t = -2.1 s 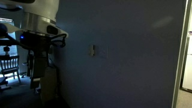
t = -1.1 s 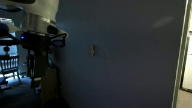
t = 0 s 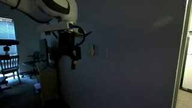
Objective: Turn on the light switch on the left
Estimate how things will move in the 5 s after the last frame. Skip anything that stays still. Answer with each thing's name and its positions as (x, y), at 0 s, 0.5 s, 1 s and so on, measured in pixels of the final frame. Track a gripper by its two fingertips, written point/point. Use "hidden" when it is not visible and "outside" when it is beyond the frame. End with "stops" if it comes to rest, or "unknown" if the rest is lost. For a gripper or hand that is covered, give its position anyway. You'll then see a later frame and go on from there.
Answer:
gripper: (73, 70)/(57, 69) (83, 62)/(68, 64) (84, 58)/(71, 60) (85, 59)/(72, 61) (89, 61)/(77, 65) (91, 62)/(81, 67) (94, 61)/(85, 66) (95, 60)/(87, 64) (97, 58)/(91, 62) (96, 54)/(90, 59) (98, 54)/(92, 59)

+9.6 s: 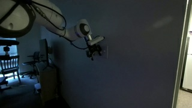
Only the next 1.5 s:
gripper: (100, 56)/(93, 60) (100, 55)/(93, 59) (100, 52)/(94, 57) (100, 51)/(93, 56)

